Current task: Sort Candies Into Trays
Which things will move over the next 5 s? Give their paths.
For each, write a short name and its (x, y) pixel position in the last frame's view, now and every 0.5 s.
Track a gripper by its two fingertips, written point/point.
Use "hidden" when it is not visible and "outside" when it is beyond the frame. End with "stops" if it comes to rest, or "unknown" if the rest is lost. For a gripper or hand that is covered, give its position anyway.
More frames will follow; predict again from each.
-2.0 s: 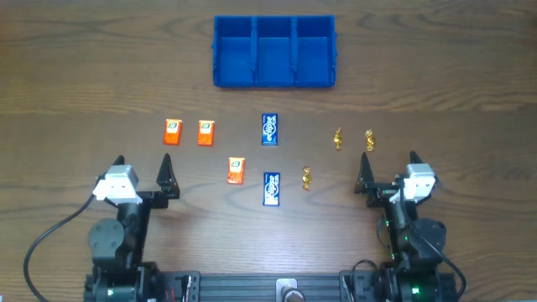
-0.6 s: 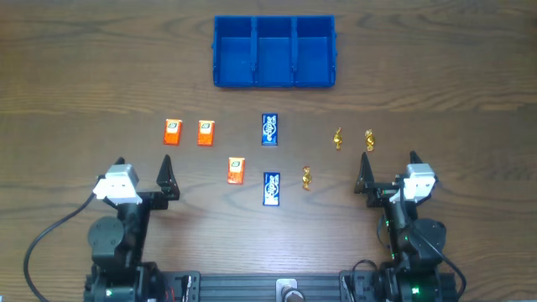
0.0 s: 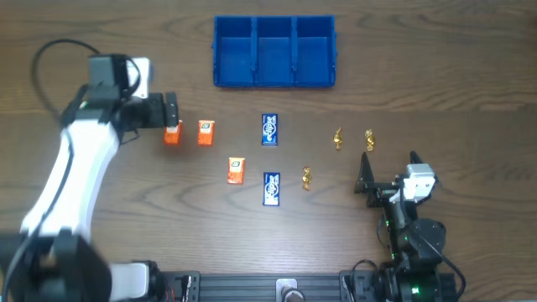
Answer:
orange Tic Tac box: (172, 132) (172, 132) (172, 132) (173, 133) (173, 133) (196, 105) (218, 76) (237, 55) (240, 61) stops
left gripper: (126, 113)/(174, 112) (152, 130)/(190, 130) (156, 131)/(187, 131) (160, 131)/(185, 132) (164, 132)/(182, 133) (186, 102)/(205, 103) (209, 72)/(228, 73) (218, 51)/(243, 50) (182, 71)/(229, 70) (190, 132)/(227, 133) (199, 132)/(217, 133)

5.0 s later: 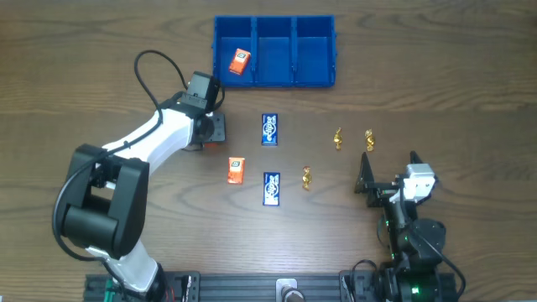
orange Tic Tac box: (208, 134) hidden hidden (236, 62) stops
orange Tic Tac box: (236, 170) (236, 170) (236, 170) (236, 170) (236, 170) hidden hidden hidden hidden (238, 61) (237, 63)
left gripper: (199, 132)/(217, 133) (216, 52)/(237, 53) (221, 51)/(245, 51) (222, 78)/(251, 78) (215, 148)/(252, 148) (219, 165)/(250, 166) (226, 169)/(247, 170) (234, 121)/(255, 122) (222, 48)/(242, 49) (227, 47)/(251, 47) (214, 32)/(255, 30)

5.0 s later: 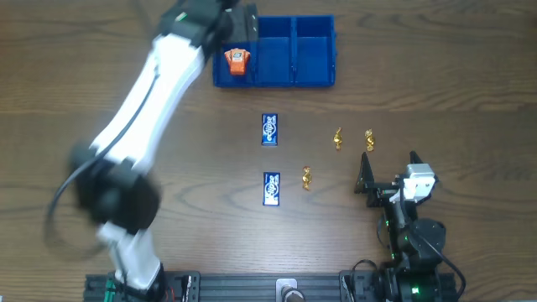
left gripper: (214, 32)/(255, 30) (128, 83)/(182, 81) (109, 140)/(158, 136) (122, 155)/(168, 153) stops
right gripper: (364, 152)/(413, 151) (364, 152)/(413, 151) (364, 152)/(413, 151) (364, 152)/(413, 151) (364, 152)/(413, 151) (367, 149)/(415, 148) (349, 136)/(396, 131) (268, 163)/(314, 159) (249, 188)/(292, 185) (249, 185)/(295, 185) (257, 186)/(286, 185)

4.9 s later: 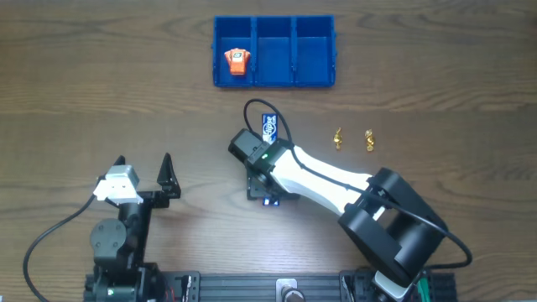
blue Eclipse gum pack: (271, 189) (270, 189) hidden hidden hidden hidden hidden (274, 65) stops
right gripper: (256, 185)/(288, 185) (260, 186)/(280, 185) (257, 136)/(279, 135) (260, 80)/(281, 79) (263, 57)/(283, 56) (263, 55)/(283, 54) (258, 52)/(288, 51) (250, 71)/(294, 70) (247, 117)/(292, 117) (250, 127)/(288, 126) (255, 127)/(283, 126)

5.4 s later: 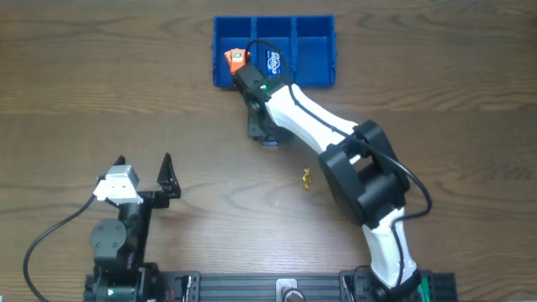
blue Eclipse gum pack: (270, 129) hidden hidden hidden hidden (283, 54) stops
right gripper: (259, 127)/(279, 126) (260, 68)/(282, 67) (265, 44)/(285, 43) (267, 57)/(289, 56) (275, 74)/(304, 73) (282, 91)/(319, 90) (287, 164)/(321, 164) (294, 174)/(316, 174) (301, 174)/(310, 174) (301, 173)/(309, 173) (299, 147)/(307, 147)

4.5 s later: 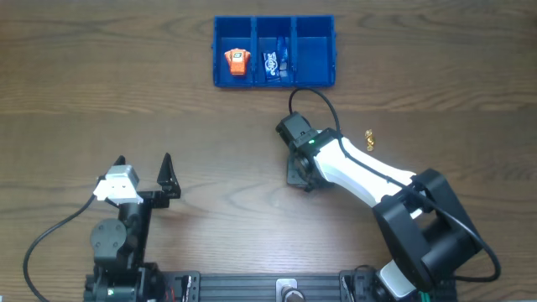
right gripper: (301, 173)/(309, 173) (299, 147)/(307, 147) (313, 66)/(321, 66) (314, 51)/(323, 51) (308, 54)/(328, 54) (321, 110)/(344, 110) (329, 134)/(345, 134) (333, 137)/(342, 137) (333, 137)/(341, 137) (333, 137)/(341, 137) (329, 118)/(338, 118)

